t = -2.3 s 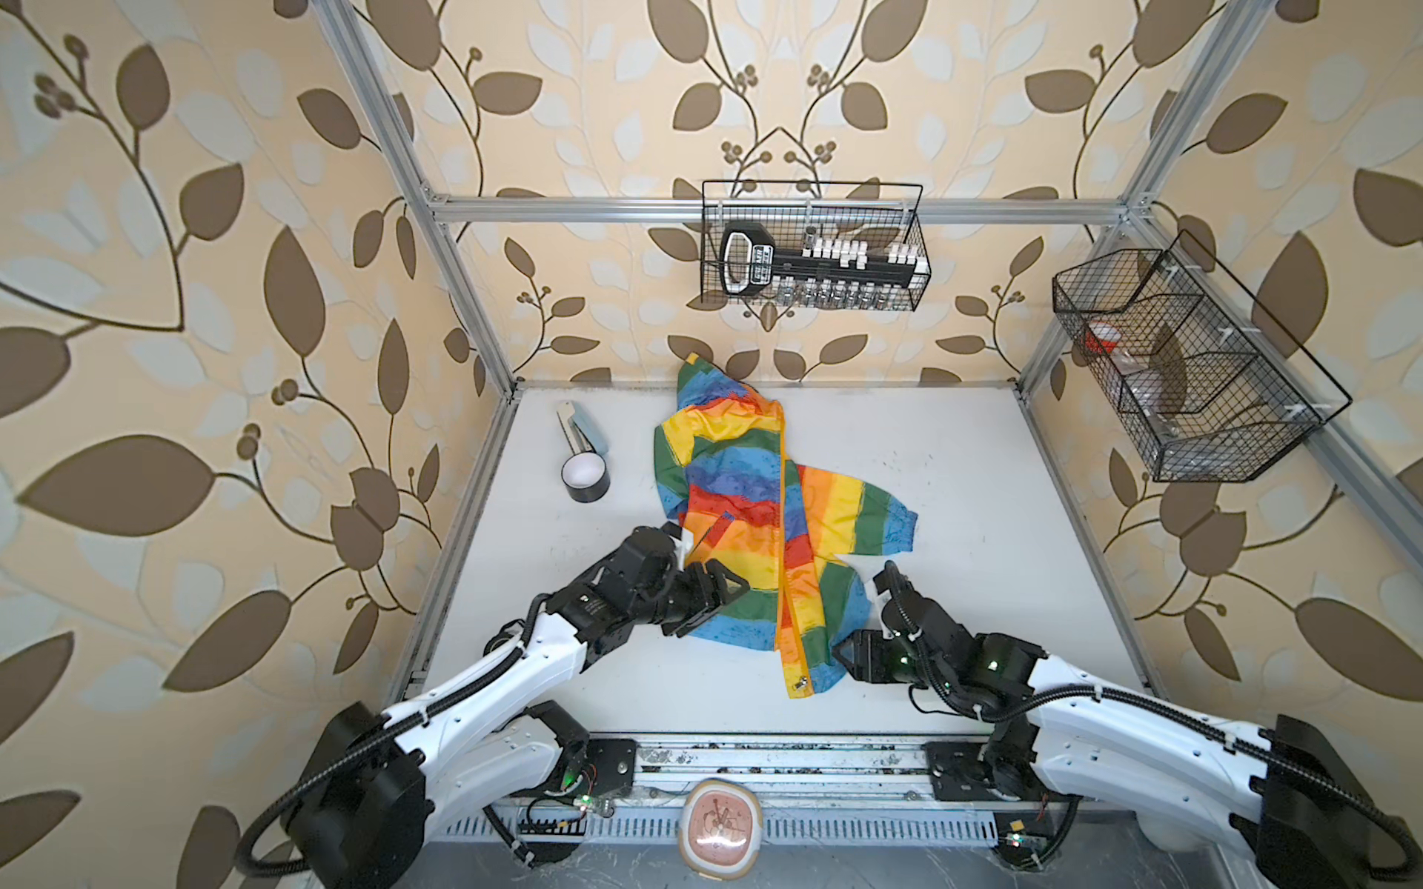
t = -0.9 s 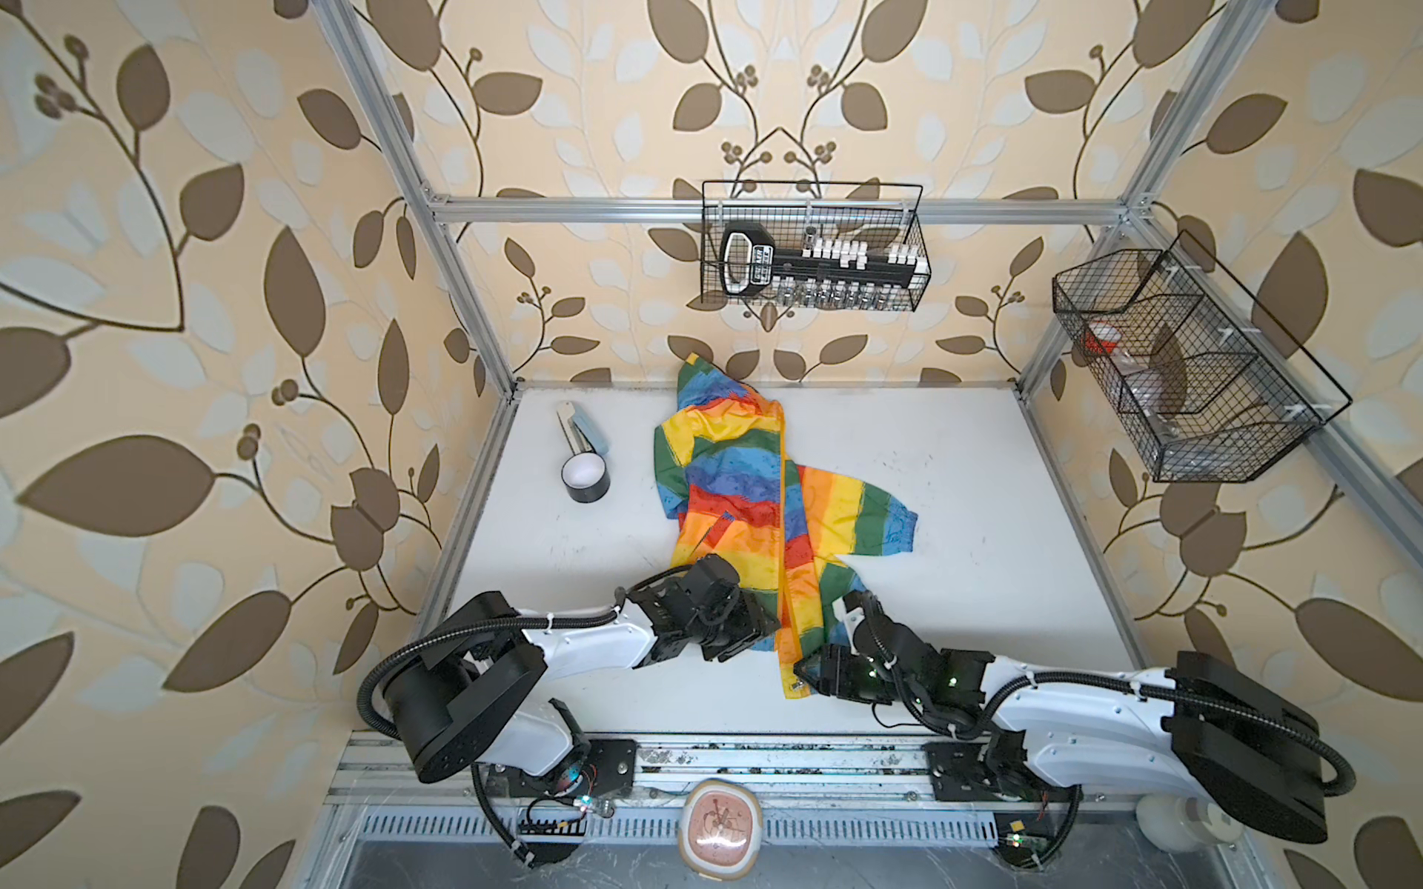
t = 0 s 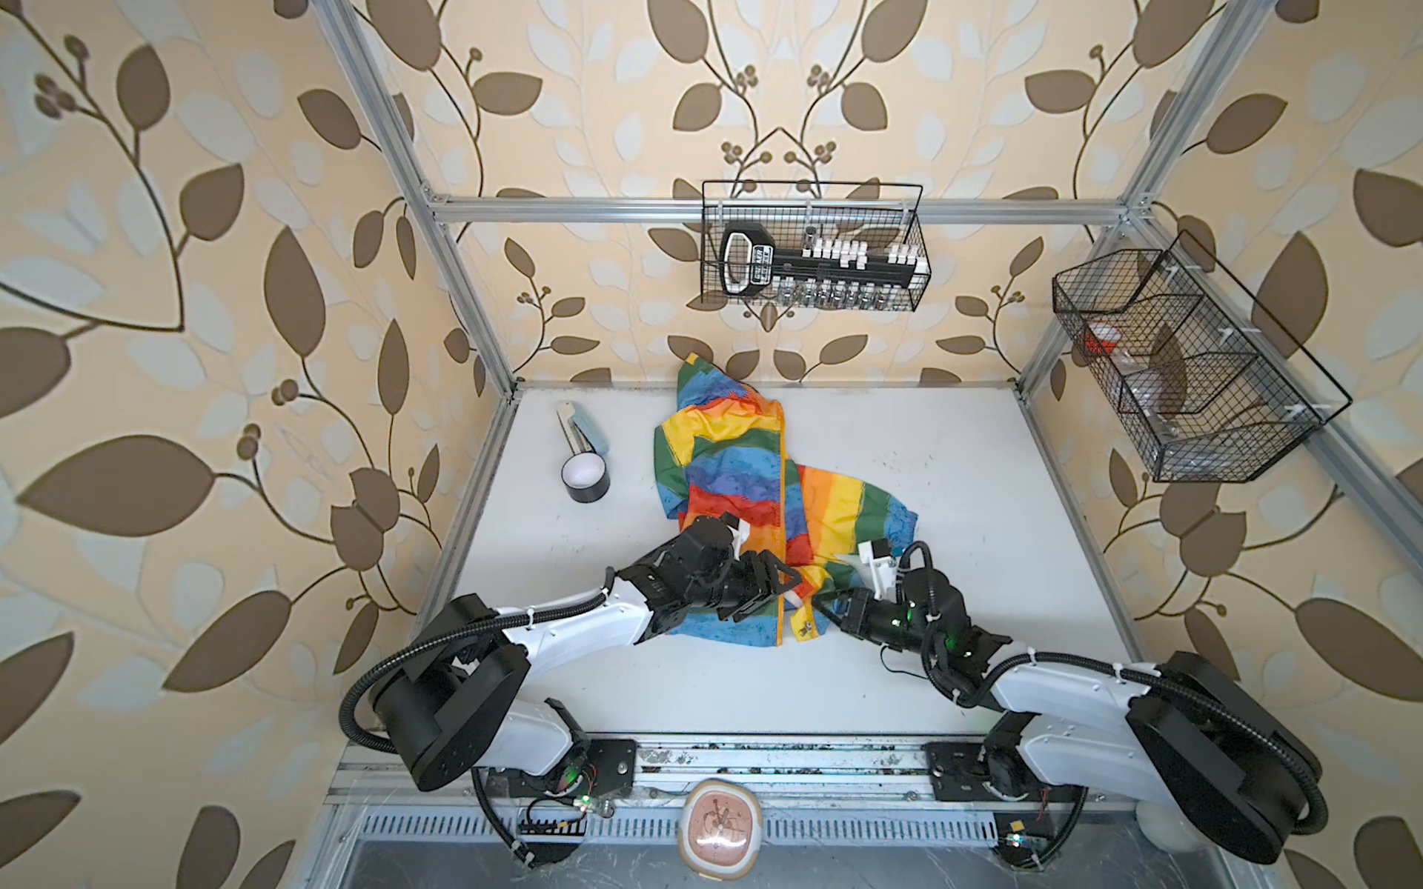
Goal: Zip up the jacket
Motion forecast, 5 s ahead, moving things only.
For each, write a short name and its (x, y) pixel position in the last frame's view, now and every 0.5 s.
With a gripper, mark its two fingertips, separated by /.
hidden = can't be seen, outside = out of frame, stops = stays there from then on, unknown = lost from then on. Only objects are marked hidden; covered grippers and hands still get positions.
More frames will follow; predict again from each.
robot's left gripper: (775, 596)/(800, 579) (789, 575)/(808, 557) (787, 561)/(800, 546) (792, 546)/(807, 533) (786, 555)/(806, 543) (789, 554)/(808, 543) (788, 551)/(808, 539) (791, 548)/(810, 537) (794, 546)/(813, 535) (798, 540)/(812, 531) (757, 533)/(785, 515)
robot's right gripper: (814, 600)/(815, 601) (826, 555)/(826, 555) (819, 515)/(819, 515) stops

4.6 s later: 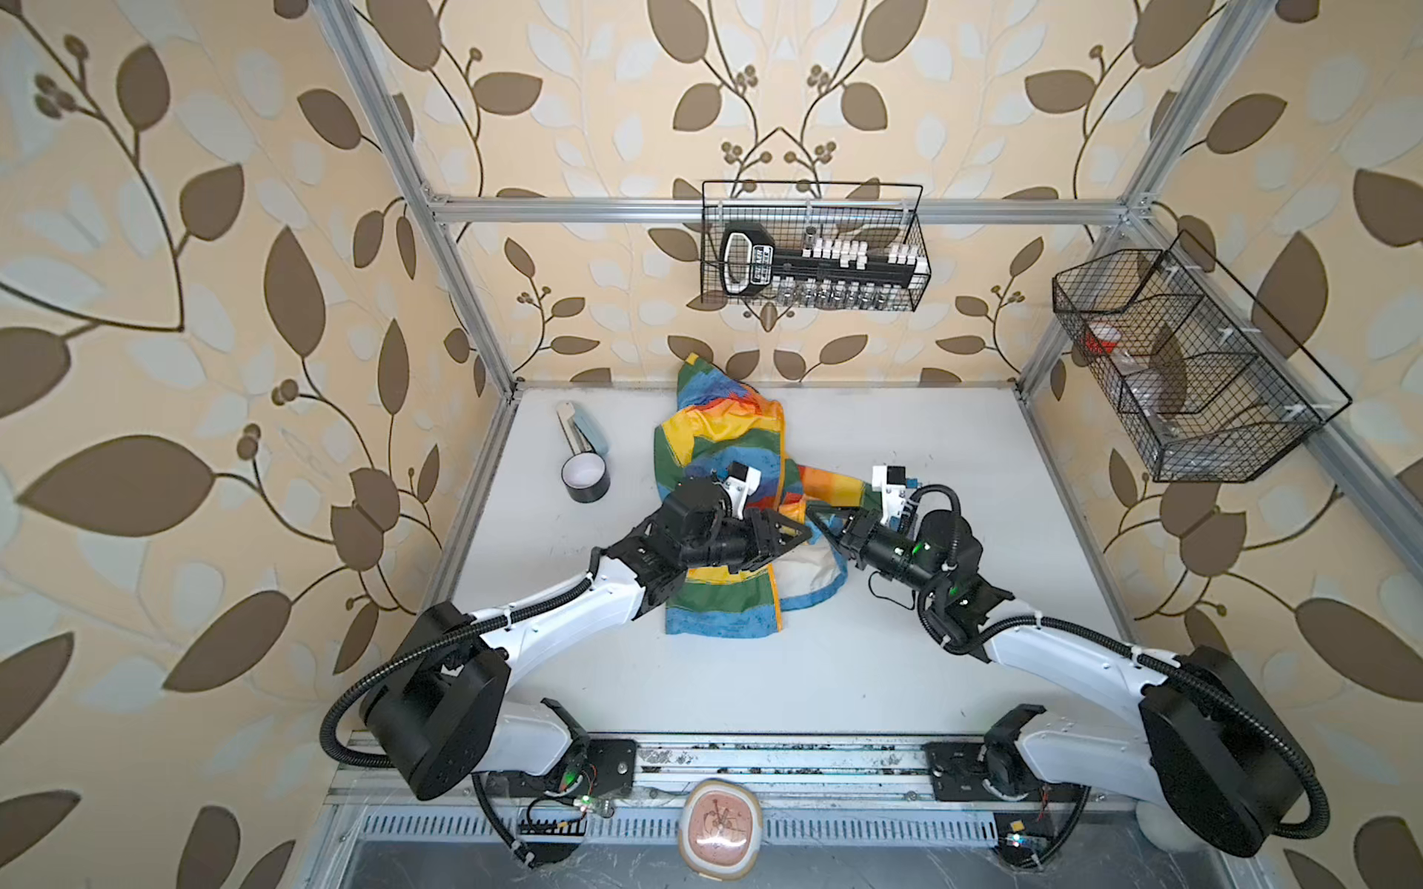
robot's left gripper: (795, 541)/(809, 532) (762, 534)/(788, 517) (792, 533)/(808, 518) (810, 547)/(824, 522) (818, 536)/(825, 519) (825, 524)/(825, 523) (824, 521)/(824, 520) (826, 511)/(827, 510) stops
robot's right gripper: (808, 510)/(808, 510) (813, 510)/(813, 510) (816, 518)/(816, 518) (817, 522)/(817, 523) (826, 540)/(826, 540) (819, 550)/(827, 561) (802, 553)/(810, 563) (797, 551)/(804, 557) (797, 535)/(799, 541) (813, 534)/(815, 536) (815, 533)/(817, 535)

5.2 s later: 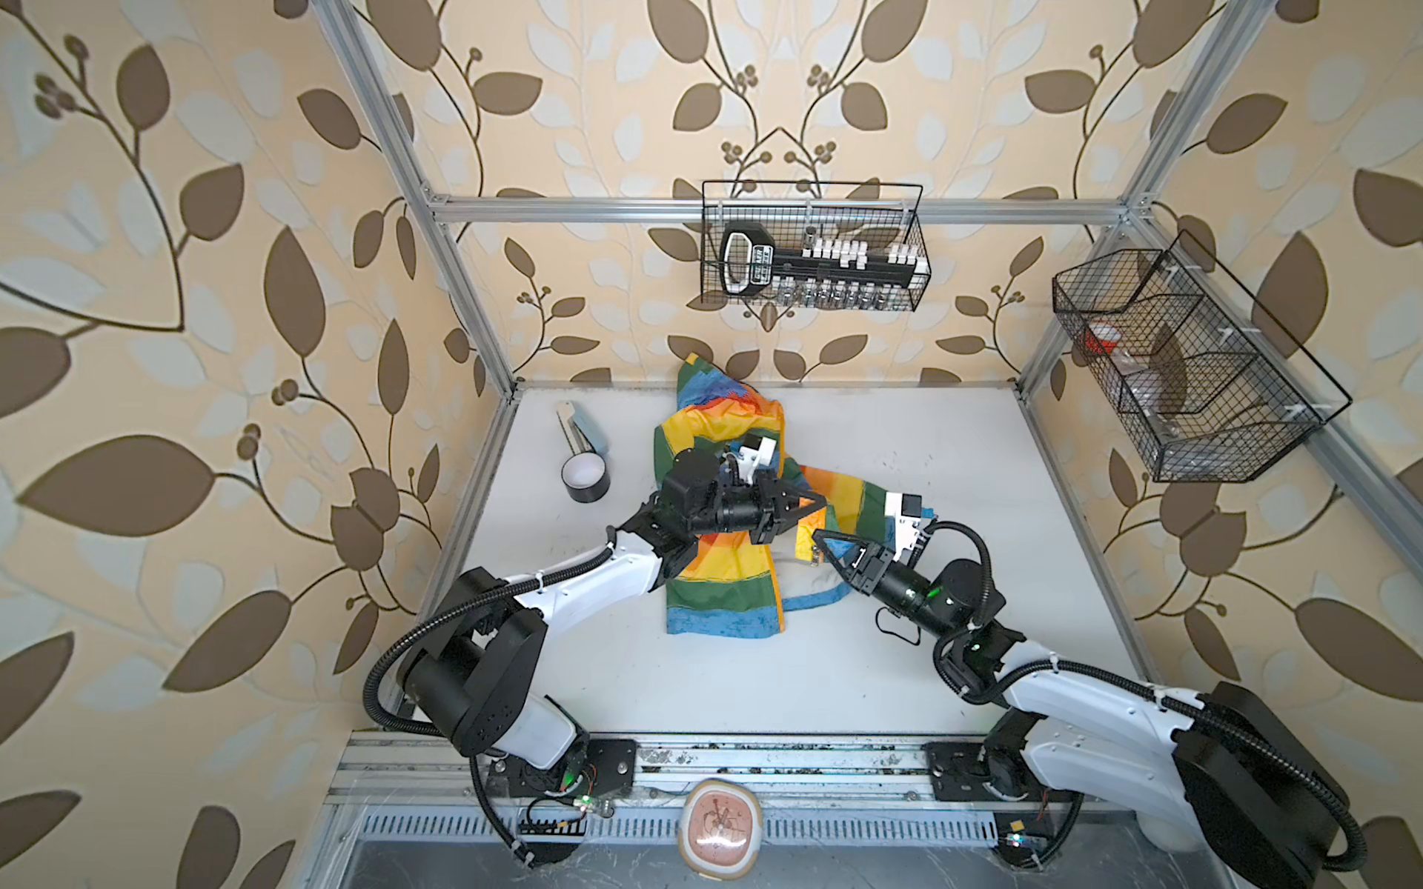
robot's left gripper: (826, 504)/(826, 503) (825, 503)/(825, 502) (824, 502)/(824, 501) (824, 502)/(824, 501) (819, 507)/(826, 495) (774, 493)/(787, 470) (750, 514)/(769, 494) (785, 548)/(798, 535) (791, 531)/(799, 514) stops
robot's right gripper: (815, 534)/(816, 536) (818, 532)/(819, 534) (820, 533)/(821, 534) (823, 533)/(824, 534) (822, 535)/(822, 536) (816, 530)/(816, 531) (801, 517)/(801, 517) (793, 510)/(793, 511) (812, 498)/(813, 499) stops

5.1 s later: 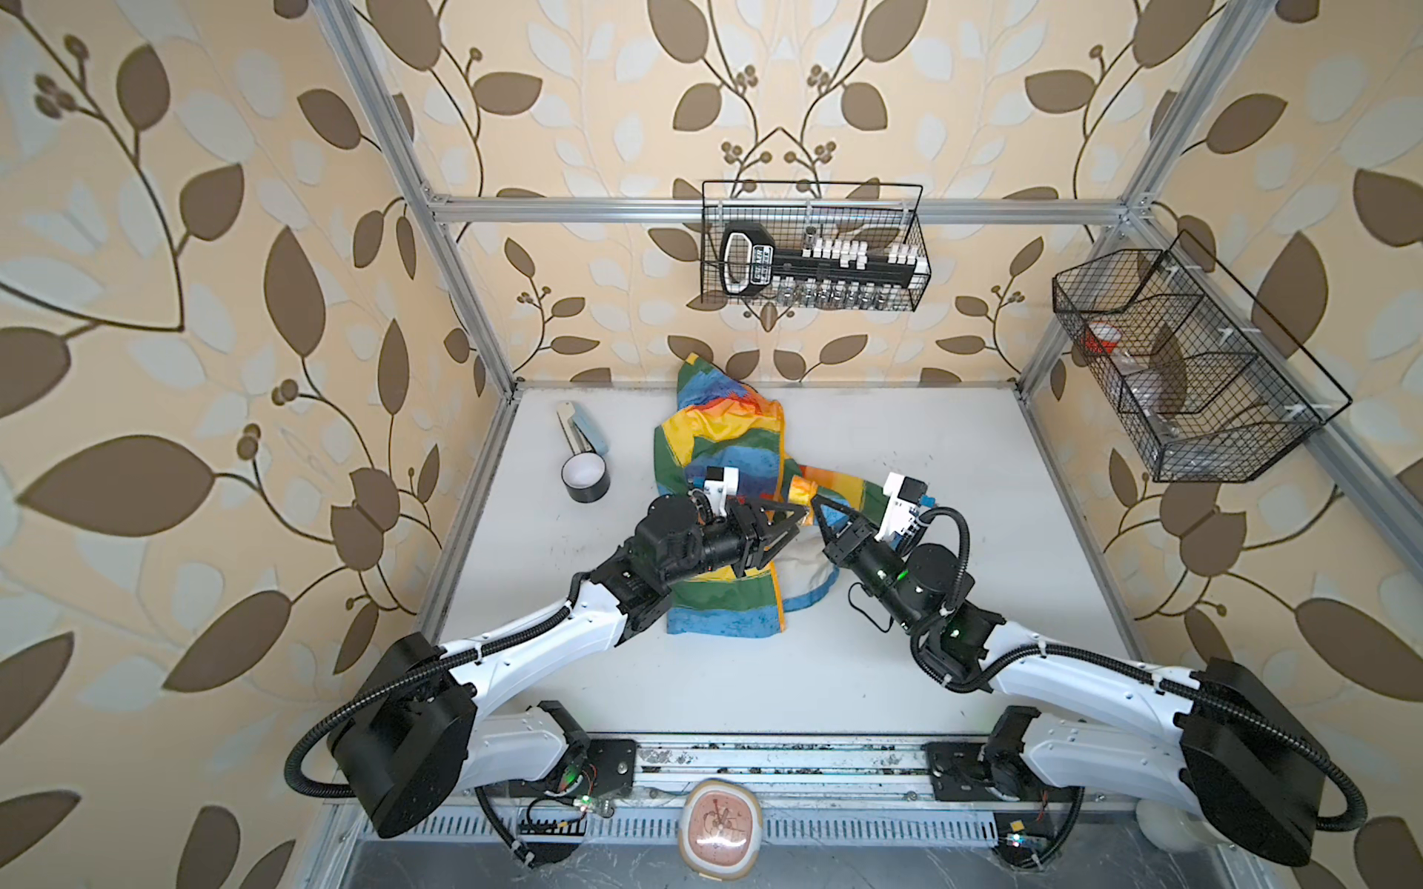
robot's left gripper: (798, 527)/(804, 511) (800, 525)/(804, 514) (801, 521)/(803, 516) (801, 522)/(803, 516) (803, 520)/(803, 519) (803, 523)/(803, 521) (801, 528)/(802, 527) (800, 533)/(801, 532) (797, 544)/(798, 542) stops
robot's right gripper: (815, 499)/(815, 499) (813, 500)/(813, 501) (815, 501)/(815, 502) (815, 503)/(815, 503) (815, 503)/(815, 503) (816, 502)/(816, 502) (813, 505)/(813, 505) (808, 508)/(809, 508) (810, 509)/(814, 510) (810, 516)/(819, 520) (802, 528)/(811, 537)

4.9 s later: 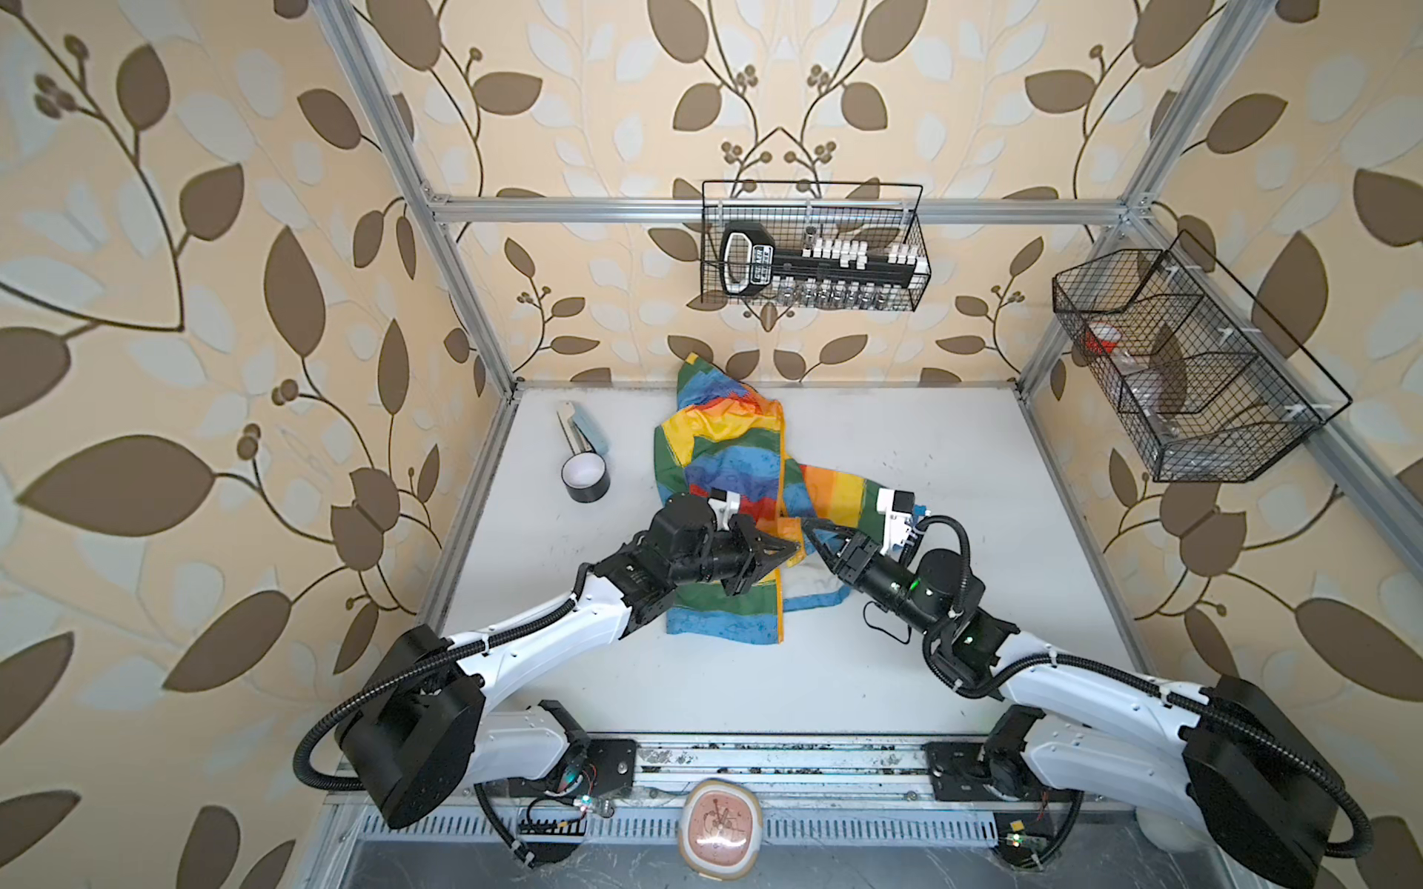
robot's left gripper: (793, 549)/(794, 547) (791, 550)/(792, 549) (790, 550)/(791, 549) (789, 549)/(790, 548) (789, 551)/(789, 550) (789, 553)/(790, 551) (797, 555)/(797, 553) (793, 579)/(809, 555) (757, 536)/(782, 515) (787, 517)/(809, 501) (809, 507)/(820, 483)
robot's right gripper: (805, 525)/(814, 532) (793, 540)/(801, 550) (789, 534)/(793, 543) (792, 528)/(794, 535) (789, 527)/(789, 527) (796, 522)/(797, 523) (798, 519)/(798, 519) (809, 501)/(809, 501) stops

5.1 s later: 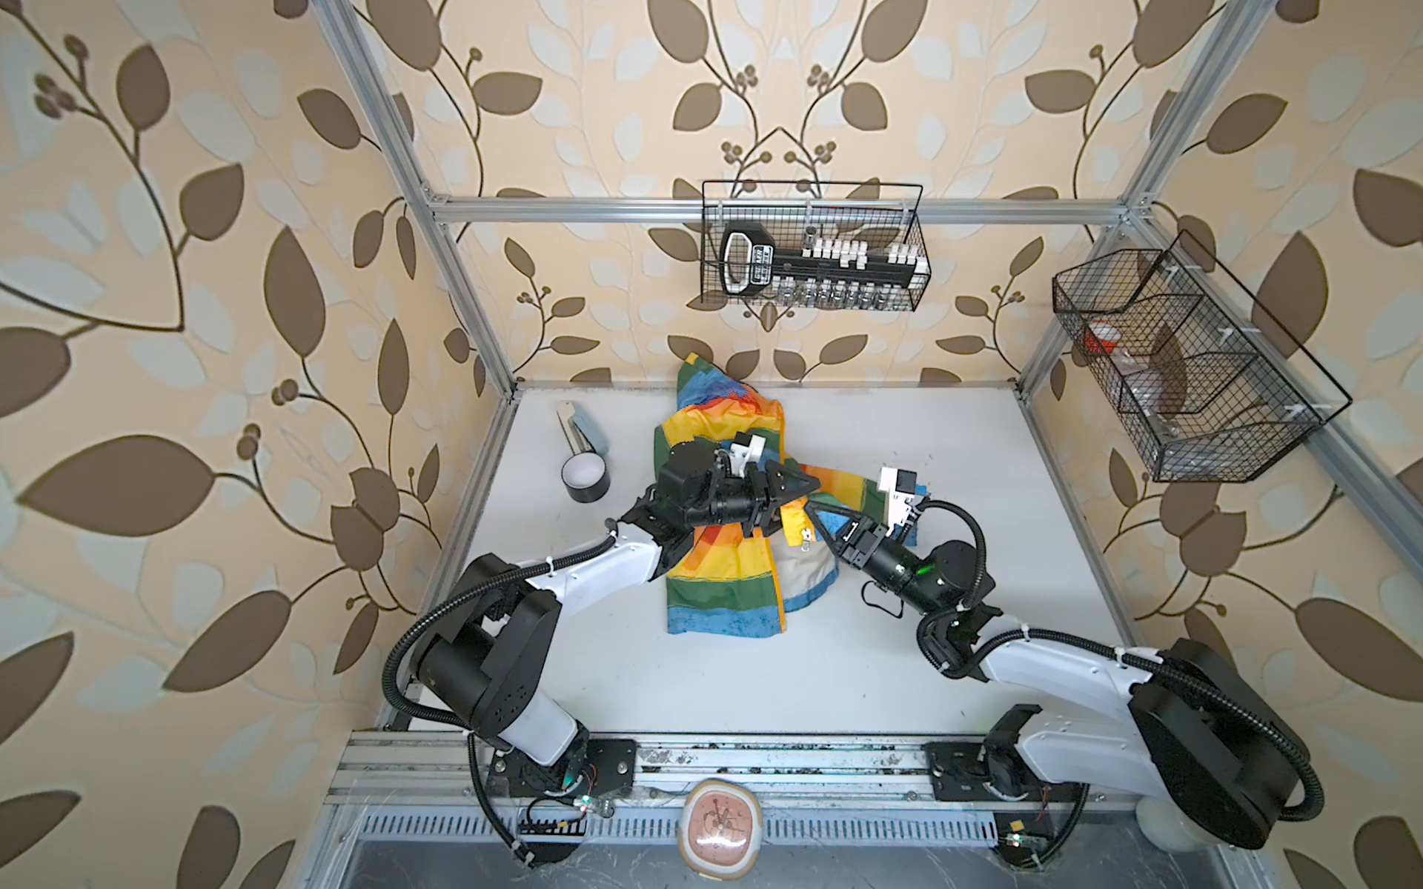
robot's right gripper: (806, 506)/(806, 506) (809, 520)/(809, 521) (808, 528)/(809, 530) (806, 531)/(806, 533) (806, 535)/(807, 536) (807, 537)/(808, 538) (803, 539)/(804, 540) (803, 537)/(803, 538) stops

